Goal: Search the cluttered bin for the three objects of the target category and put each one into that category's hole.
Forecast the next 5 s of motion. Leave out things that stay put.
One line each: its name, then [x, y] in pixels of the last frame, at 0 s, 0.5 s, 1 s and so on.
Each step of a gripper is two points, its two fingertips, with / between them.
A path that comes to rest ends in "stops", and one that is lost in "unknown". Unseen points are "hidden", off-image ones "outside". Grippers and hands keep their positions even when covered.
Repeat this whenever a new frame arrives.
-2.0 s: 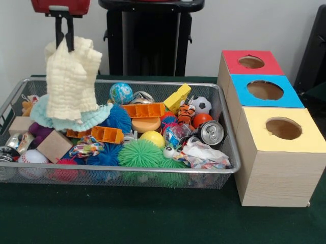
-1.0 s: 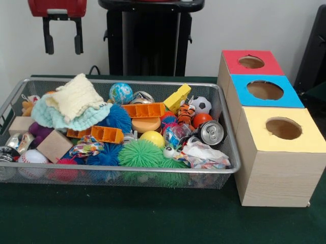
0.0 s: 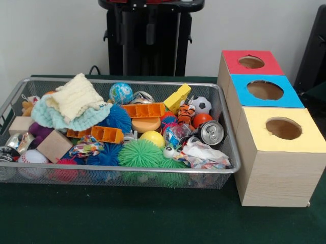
gripper: [137, 44]/[116, 44] [166, 42]/[147, 42] [154, 48]/[134, 48] [152, 55]/[132, 56] [158, 61]/[139, 62] [168, 70]/[150, 71] [171, 82]/[155, 83] [168, 89]/[152, 90] [161, 91]/[145, 92] [164, 99]/[148, 99] [166, 109]/[149, 109]

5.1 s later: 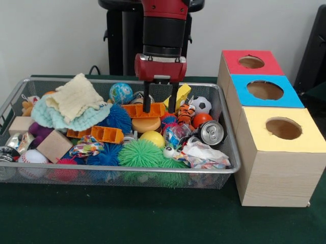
gripper: [165, 113]/[147, 113] [166, 121]/[148, 121] [173, 122]/[156, 122] [179, 126]/[162, 125] [179, 128]/[163, 128] [179, 130]/[163, 130] [179, 135]/[163, 134] [178, 133]/[161, 132] [174, 122]/[155, 120] [174, 118]/[154, 116] [174, 118]/[155, 116]

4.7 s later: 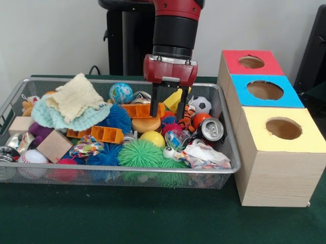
gripper: [174, 118]/[154, 116] [174, 118]/[155, 116] [174, 122]/[156, 120] [175, 123]/[157, 122] [175, 123]/[157, 122] [179, 121]/[160, 119] [186, 120]/[167, 119] [184, 121]/[165, 120] [181, 122]/[162, 121] [185, 126]/[166, 125] [187, 128]/[169, 127]

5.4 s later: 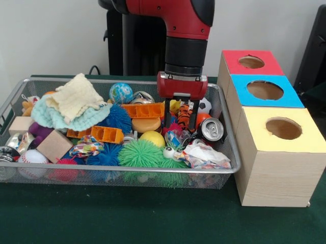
gripper: [186, 128]/[168, 127] [184, 129]/[166, 128] [182, 129]/[164, 128] [182, 130]/[164, 129] [181, 132]/[164, 131] [181, 137]/[164, 136] [181, 139]/[163, 138] [181, 140]/[163, 139] [181, 141]/[163, 140] [182, 142]/[164, 141] [173, 142]/[173, 142]

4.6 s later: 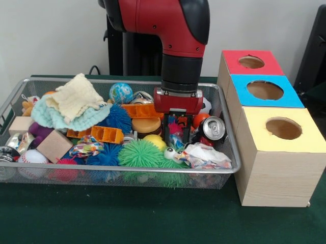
gripper: [181, 142]/[165, 141] [173, 142]/[173, 142] [173, 141]/[173, 141] [170, 128]/[170, 128] [168, 118]/[168, 118] [169, 125]/[169, 125] [177, 128]/[163, 127] [179, 129]/[161, 128] [179, 130]/[161, 129] [180, 133]/[162, 132] [181, 134]/[164, 133]

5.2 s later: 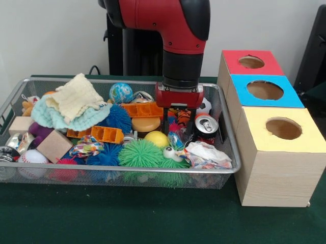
crushed clear plastic bottle: [180, 140] [181, 139] [181, 140] [181, 141] [182, 142] [183, 142] [185, 143] [186, 143] [186, 141] [188, 137] [189, 130]
gripper: [185, 134]/[167, 134] [186, 135]/[169, 134] [186, 136]/[169, 135] [187, 139]/[170, 138] [187, 139]/[170, 139] [187, 140]/[170, 140] [181, 141]/[176, 141] [181, 141]/[176, 141] [181, 135]/[176, 135] [181, 127]/[176, 126] [182, 116]/[176, 115]

